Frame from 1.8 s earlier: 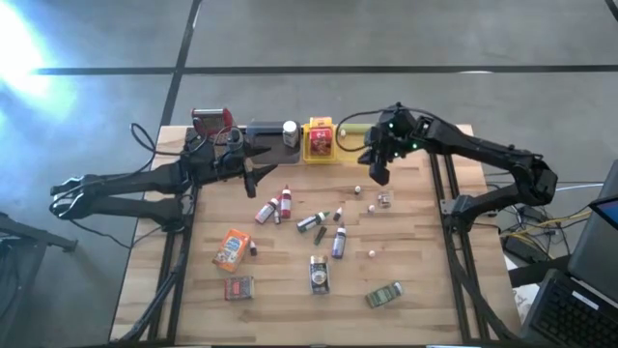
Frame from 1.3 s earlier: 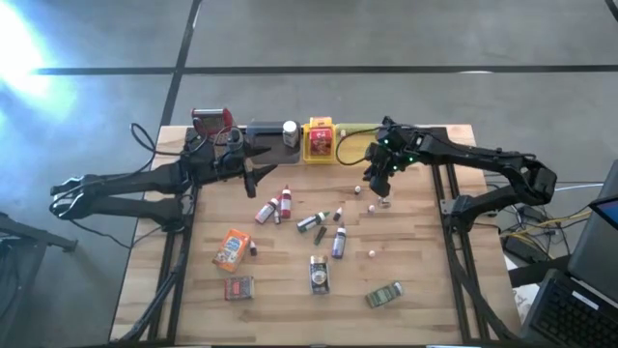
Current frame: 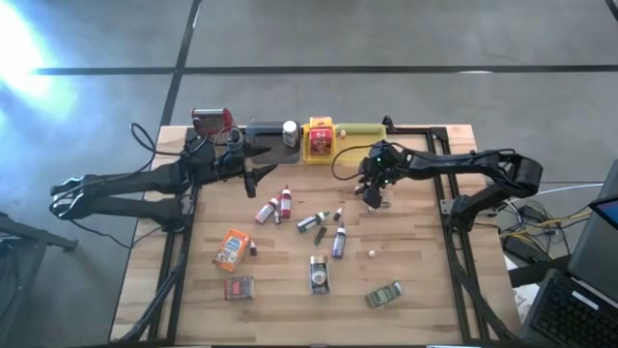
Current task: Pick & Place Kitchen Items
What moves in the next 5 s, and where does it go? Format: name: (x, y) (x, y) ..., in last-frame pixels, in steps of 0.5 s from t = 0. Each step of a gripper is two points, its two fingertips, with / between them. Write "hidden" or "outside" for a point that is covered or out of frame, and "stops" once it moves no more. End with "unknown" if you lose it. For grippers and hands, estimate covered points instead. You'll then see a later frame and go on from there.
small dropper bottle with white cap: (357, 189) (357, 189) (356, 188) (354, 185) (350, 167) (352, 131) (347, 129) (346, 130) (347, 133) (348, 134) hidden
robot's right gripper: (355, 191)/(357, 183) (355, 192)/(356, 185) (355, 189)/(355, 187) (352, 185)/(352, 183) (348, 166)/(349, 163) (351, 129)/(352, 126) (346, 126)/(347, 125) (346, 129)/(348, 127) (347, 133)/(348, 132) stops

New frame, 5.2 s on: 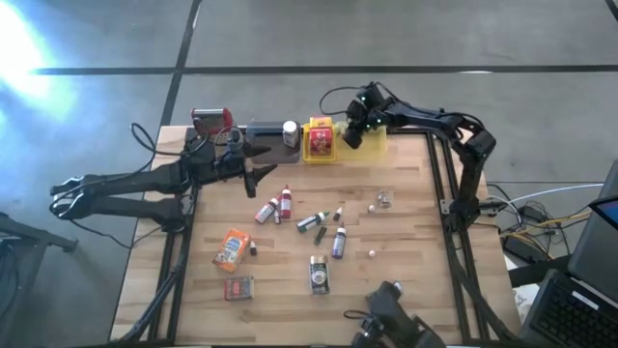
robot's right gripper: (345, 129)/(349, 123) (348, 128)/(350, 125) (354, 160)/(354, 159) (370, 180)/(371, 179) (363, 185)/(363, 185) (361, 183)/(361, 183) (366, 191)/(366, 186) (371, 201)/(371, 197) (368, 201)/(369, 196) (374, 207)/(374, 199) (372, 211)/(371, 204)

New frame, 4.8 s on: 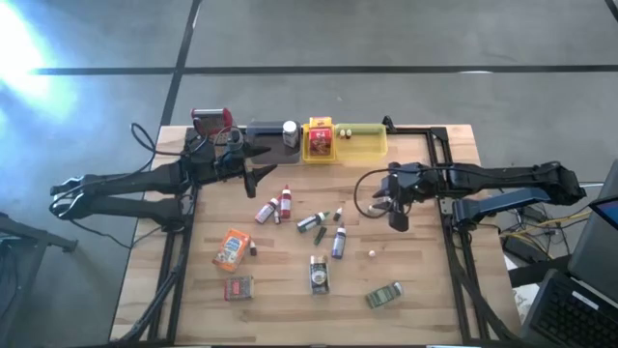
robot's right gripper: (373, 206)/(373, 198) (371, 215)/(371, 208) (378, 200)/(383, 192) (379, 195)/(388, 190) (371, 189)/(385, 186) (371, 192)/(388, 190) (378, 195)/(393, 193) (377, 198)/(394, 195) (378, 198)/(394, 195) (382, 207)/(400, 203) (384, 209)/(397, 205)

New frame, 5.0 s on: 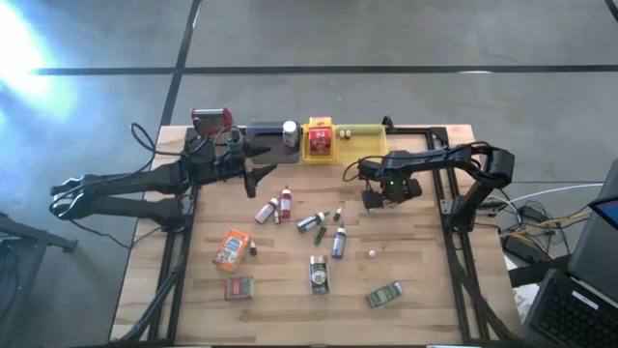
clear spice jar: (389, 198) (390, 196) (369, 182) (350, 172) (338, 177) (319, 168) (314, 156) (316, 149) (314, 153) stops
robot's left gripper: (272, 149)/(278, 165) (272, 149)/(278, 165) (272, 150)/(278, 165) (272, 149)/(278, 165) (272, 150)/(278, 165) (272, 149)/(278, 165) (274, 149)/(280, 163) (292, 141)/(294, 161) (304, 137)/(305, 157) (304, 145)/(304, 165) (310, 148)/(310, 167)
robot's right gripper: (384, 209)/(397, 205) (384, 205)/(394, 202) (371, 195)/(380, 190) (345, 177)/(347, 168) (335, 183)/(335, 173) (318, 176)/(317, 165) (313, 162)/(312, 149) (316, 155)/(315, 140) (314, 157)/(313, 142) (311, 165)/(310, 151) (311, 165)/(309, 151)

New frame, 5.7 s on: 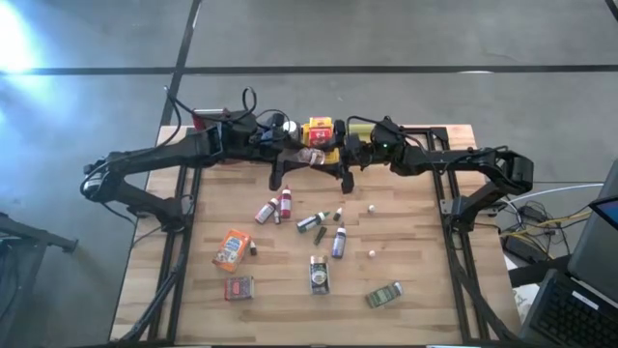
clear spice jar: (310, 156) (300, 154) (287, 150) (273, 140) (273, 141) (272, 139) (270, 136) (267, 134) (274, 135) (280, 136) (280, 136)
robot's left gripper: (309, 150)/(309, 164) (305, 150)/(306, 164) (283, 144)/(287, 156) (267, 132)/(273, 142) (271, 139)/(276, 148) (268, 128)/(274, 136) (263, 130)/(270, 137) (261, 127)/(267, 135) (269, 130)/(276, 136) (273, 134)/(280, 139) (271, 135)/(280, 143)
robot's right gripper: (311, 165)/(309, 152) (324, 171)/(323, 150) (348, 174)/(350, 155) (356, 153)/(363, 141) (359, 147)/(364, 137) (359, 146)/(365, 136) (359, 142)/(368, 130) stops

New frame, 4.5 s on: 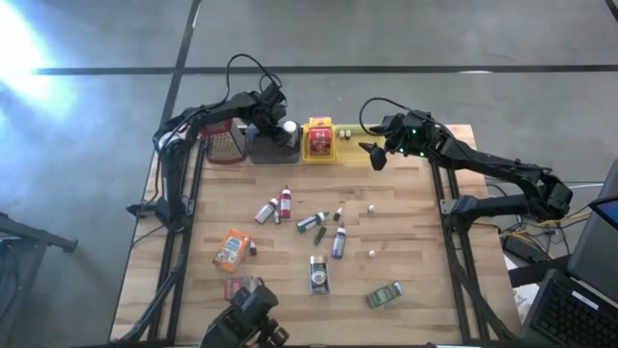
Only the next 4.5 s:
robot's left gripper: (273, 134)/(280, 139) (271, 135)/(280, 143) (263, 125)/(273, 133) (286, 119)/(294, 133) (287, 151)/(293, 168) (284, 166)/(289, 183) (283, 170)/(287, 187) stops
robot's right gripper: (359, 144)/(368, 130) (360, 143)/(368, 131) (360, 142)/(367, 132) (359, 138)/(366, 128) (355, 137)/(362, 125) (376, 164)/(382, 152) (380, 192)/(384, 180) (376, 207)/(377, 196) (371, 212)/(372, 203) (370, 214)/(372, 205)

